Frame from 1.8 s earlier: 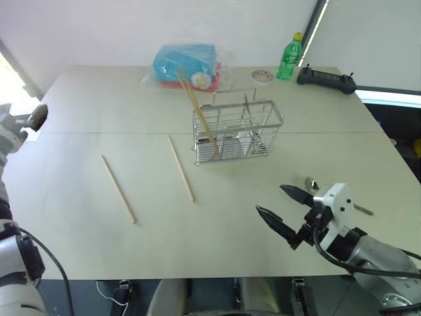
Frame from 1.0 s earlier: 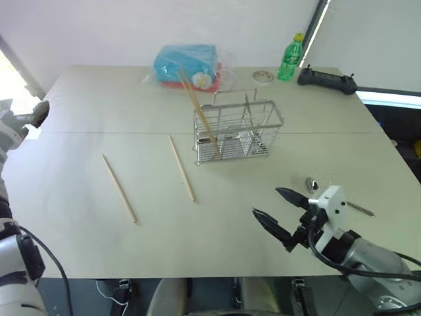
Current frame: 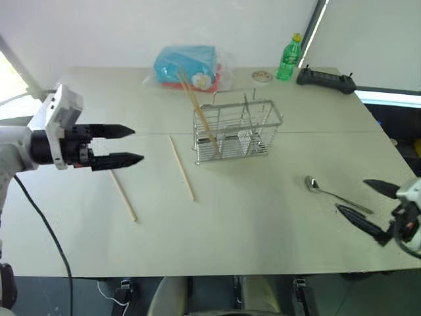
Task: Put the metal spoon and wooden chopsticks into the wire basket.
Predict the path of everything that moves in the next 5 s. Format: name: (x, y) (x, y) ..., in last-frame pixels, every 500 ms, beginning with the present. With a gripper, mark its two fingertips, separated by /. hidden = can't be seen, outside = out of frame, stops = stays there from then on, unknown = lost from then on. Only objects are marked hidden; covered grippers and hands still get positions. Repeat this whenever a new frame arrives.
metal spoon: (339, 196) (339, 196) (339, 196) (332, 190) (329, 190) (328, 192) (289, 113) (267, 68) (254, 62) (248, 108) (247, 119)
left gripper: (136, 132)/(145, 157) (157, 144)/(164, 174) (179, 156)/(182, 191) (179, 152)/(184, 186) (178, 148)/(185, 182) (176, 139)/(184, 172) (176, 118)/(185, 149) (177, 106)/(188, 137) (174, 101)/(186, 132) (171, 98)/(184, 130) (167, 93)/(181, 123)
right gripper: (362, 180)/(335, 205) (358, 179)/(336, 201) (353, 177)/(337, 198) (337, 172)/(322, 190) (316, 182)/(312, 188) (315, 184)/(314, 188) (284, 103)/(281, 107) (265, 57)/(262, 60) (253, 50)/(249, 52) (260, 74)/(247, 77) (286, 69)/(262, 77)

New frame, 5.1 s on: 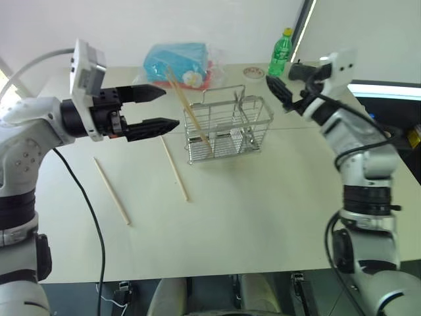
wooden chopstick: (118, 189) (118, 189) (118, 189) (118, 189) (99, 196) (105, 160) (111, 45) (197, 45) (210, 84) (205, 104) (204, 108)
left gripper: (166, 92)/(180, 122) (107, 106)/(131, 118) (100, 135)/(120, 142) (94, 149)/(114, 153) (96, 160)/(101, 160) (86, 124)/(91, 124) (74, 0)/(78, 0) (191, 0)/(195, 0) (211, 19)/(214, 21) (200, 32)/(211, 30) (170, 32)/(181, 33)
right gripper: (292, 66)/(266, 76) (293, 121)/(278, 154) (286, 137)/(270, 168) (282, 147)/(264, 176) (285, 140)/(266, 169) (287, 144)/(269, 171) (291, 142)/(270, 167) (302, 142)/(278, 165) (315, 134)/(288, 155) (318, 125)/(291, 146) (318, 128)/(291, 147)

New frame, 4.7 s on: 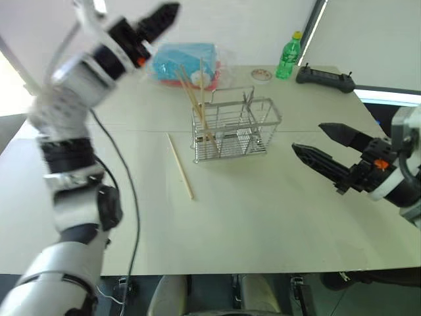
wooden chopstick: (182, 169) (182, 169) (182, 169) (182, 169) (176, 167) (176, 156) (193, 110) (210, 63) (224, 86) (225, 113) (223, 113)
left gripper: (171, 4)/(180, 5) (170, 50)/(182, 52) (168, 97)/(184, 99) (168, 135)/(186, 138) (169, 138)/(180, 139) (175, 129)/(179, 129) (195, 70)/(200, 70) (216, 12)/(220, 12) (223, 37)/(234, 41) (196, 71)/(212, 86) (169, 96)/(175, 122)
right gripper: (318, 125)/(292, 145) (317, 130)/(290, 148) (316, 134)/(288, 151) (317, 138)/(288, 153) (319, 136)/(290, 152) (320, 135)/(291, 150) (322, 135)/(293, 149) (323, 135)/(294, 149) (327, 130)/(297, 144) (335, 126)/(306, 141) (346, 126)/(318, 144)

